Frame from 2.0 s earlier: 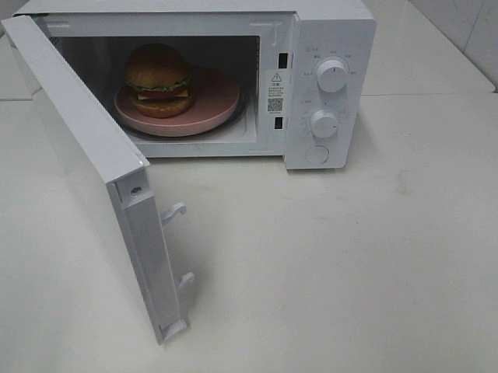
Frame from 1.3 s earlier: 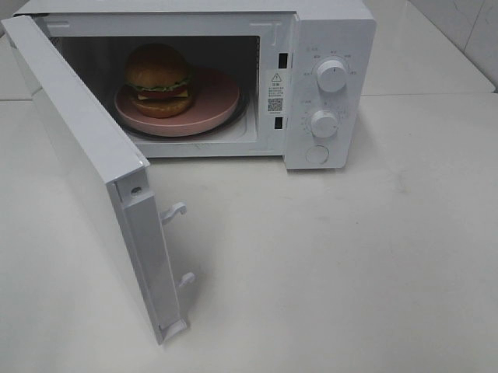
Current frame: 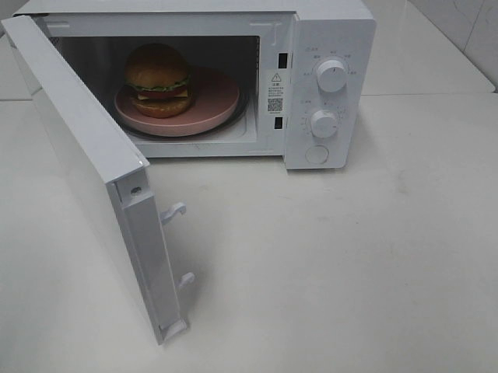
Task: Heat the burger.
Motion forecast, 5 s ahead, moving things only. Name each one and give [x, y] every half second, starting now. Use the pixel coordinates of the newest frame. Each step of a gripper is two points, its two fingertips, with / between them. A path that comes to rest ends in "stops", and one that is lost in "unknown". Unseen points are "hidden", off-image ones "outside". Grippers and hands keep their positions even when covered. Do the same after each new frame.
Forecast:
white microwave door: [93, 165] [93, 165] [93, 165] [93, 165] [93, 165] [122, 151] [151, 124] [160, 103] [160, 97] [160, 94] [160, 92]
left gripper: outside outside outside outside [42, 129]/[39, 123] [75, 134]/[72, 127] [131, 124]/[128, 117] [181, 99]/[178, 94] [221, 83]/[217, 78] [246, 82]/[242, 78] [251, 93]/[247, 90]

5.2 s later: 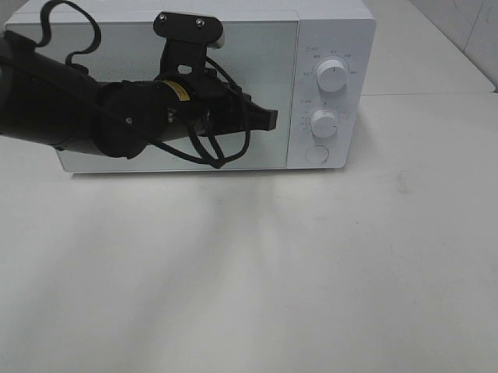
left gripper: [250, 102]/[246, 98] [261, 186]/[259, 179] [180, 210]/[185, 201] outside outside outside outside outside outside outside outside

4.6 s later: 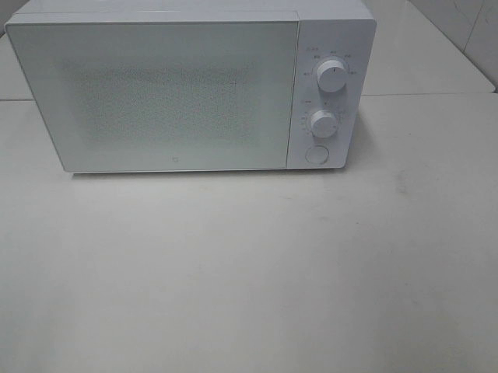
right gripper: outside outside outside outside [385, 108]/[390, 100] [350, 129]/[356, 122] [317, 135]/[351, 132] [294, 135]/[347, 131] [295, 126]/[348, 124] [298, 119]/[347, 119] [305, 118]/[340, 120]

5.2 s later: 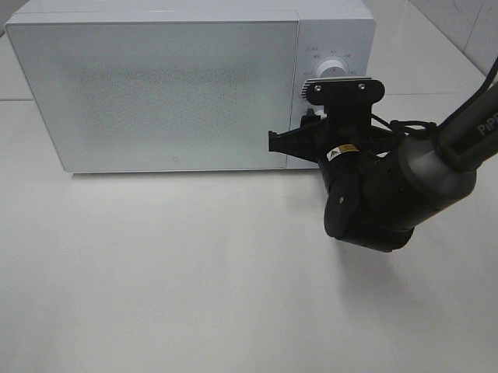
right gripper: [310, 119]/[337, 120] [312, 120]/[335, 125] [316, 120]/[331, 130] [328, 116]/[320, 137] [326, 115]/[320, 137] [325, 113]/[320, 137] [325, 116]/[323, 142] [309, 117]/[307, 142] [315, 155]/[305, 184] [354, 205]/[345, 246] [420, 237]/[410, 268]

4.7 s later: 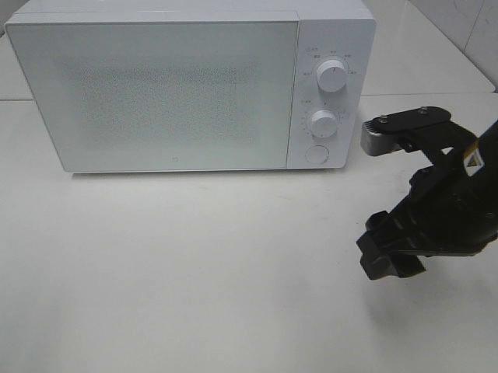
right gripper: [373, 221]/[368, 267] [451, 247]/[439, 269] outside outside outside outside outside outside outside outside [435, 114]/[439, 106]

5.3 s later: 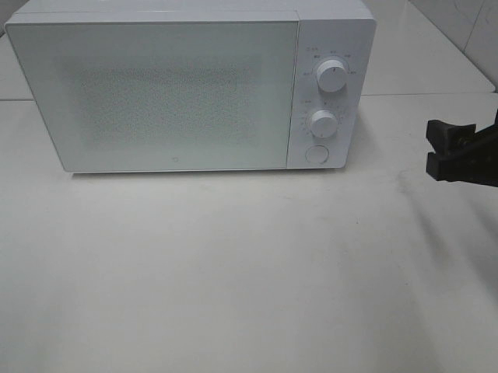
white microwave door: [160, 92] [160, 92] [160, 92] [160, 92] [160, 92] [160, 92] [160, 92] [160, 92] [160, 92] [160, 92] [155, 107]
right gripper: [427, 132]/[432, 124] [373, 156]/[378, 150] [329, 162]/[334, 157] [303, 163]/[309, 159] [312, 166]/[316, 162] [318, 167]/[320, 164] [316, 162]/[318, 164] [315, 158]/[316, 163] [315, 155]/[315, 162] stops

